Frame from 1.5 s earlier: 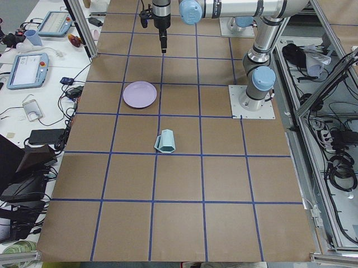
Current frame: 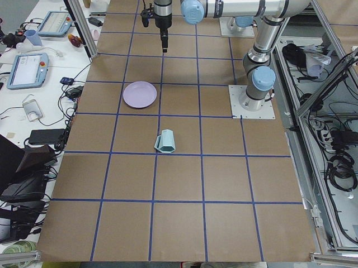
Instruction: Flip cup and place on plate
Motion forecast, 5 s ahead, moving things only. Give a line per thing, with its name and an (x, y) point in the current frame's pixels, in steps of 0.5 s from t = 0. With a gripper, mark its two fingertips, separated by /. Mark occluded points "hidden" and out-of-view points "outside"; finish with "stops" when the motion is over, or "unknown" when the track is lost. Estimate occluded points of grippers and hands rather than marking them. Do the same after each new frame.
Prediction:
robot's left gripper: (165, 53)/(164, 42) (165, 53)/(164, 42) (164, 56)/(163, 44) (163, 67)/(161, 54) (166, 90)/(163, 76) (168, 115)/(167, 98) (167, 137)/(168, 119) (164, 146)/(166, 129) (162, 149)/(165, 132) stops

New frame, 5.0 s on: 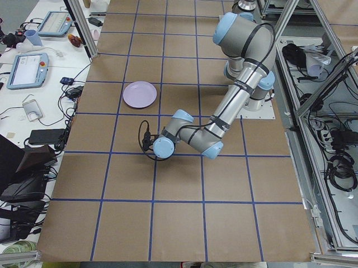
mint green faceted cup: hidden hidden hidden (158, 139) (146, 123) (137, 107) (134, 93) (131, 83) (134, 88) (136, 91) (137, 92)
robot's left gripper: (164, 149)/(166, 133) (165, 143)/(166, 134) (164, 138)/(164, 134) (160, 133)/(160, 131) (153, 122)/(153, 120) (136, 99)/(136, 97) (132, 81)/(133, 80) (135, 79)/(136, 78) (138, 84)/(138, 83) (138, 87)/(139, 85) (140, 88)/(141, 86)

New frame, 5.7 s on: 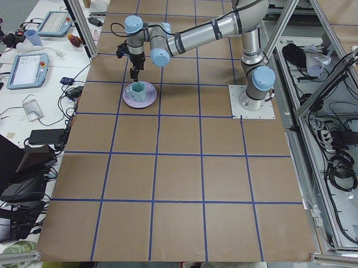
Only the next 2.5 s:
robot's left gripper: (136, 81)/(142, 71) (138, 70)/(142, 58) (145, 61)/(146, 49) (150, 53)/(151, 42) (154, 52)/(154, 41) (155, 52)/(155, 41)

